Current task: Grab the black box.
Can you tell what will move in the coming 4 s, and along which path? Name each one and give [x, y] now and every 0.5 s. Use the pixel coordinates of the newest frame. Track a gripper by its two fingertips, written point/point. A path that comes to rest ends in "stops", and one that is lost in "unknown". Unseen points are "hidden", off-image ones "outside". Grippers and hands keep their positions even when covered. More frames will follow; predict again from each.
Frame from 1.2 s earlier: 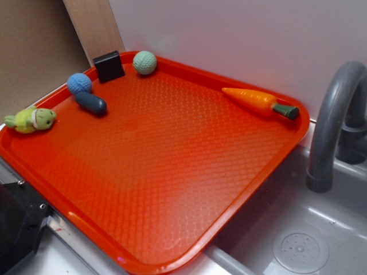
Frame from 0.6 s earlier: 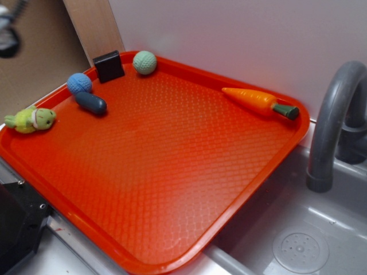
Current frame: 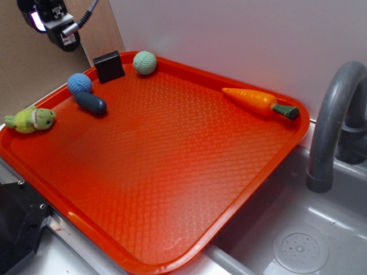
robot's right gripper: [44, 29]/[66, 43] [60, 23]/[76, 37] [84, 27]/[97, 43] [91, 42]/[101, 60] [106, 44]/[113, 63] [107, 52]/[111, 73] [104, 53]/[109, 74] [102, 54]/[108, 77] [104, 60]/[110, 76]

